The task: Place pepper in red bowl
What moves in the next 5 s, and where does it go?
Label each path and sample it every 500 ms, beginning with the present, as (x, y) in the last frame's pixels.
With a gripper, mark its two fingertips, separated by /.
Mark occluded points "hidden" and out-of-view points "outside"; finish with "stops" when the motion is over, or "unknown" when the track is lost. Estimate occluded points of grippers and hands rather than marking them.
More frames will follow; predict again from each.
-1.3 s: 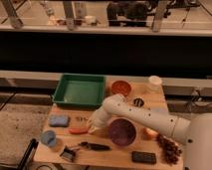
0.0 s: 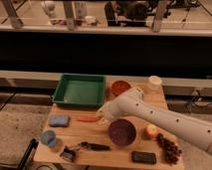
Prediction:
red chili pepper: (89, 119) (97, 110) (103, 104) (107, 100) (111, 96) (115, 92) (119, 88) (123, 84) (123, 83) (122, 84) (122, 91)
robot's right gripper: (98, 118)/(97, 116) (108, 110)/(107, 109) (111, 98)/(110, 96) (114, 95)/(114, 94) (119, 92)/(119, 90) (125, 88)/(124, 87) (129, 86)/(128, 84) (130, 84)/(130, 82) (131, 86)/(130, 80) (130, 93)/(127, 75) (129, 93)/(126, 73)

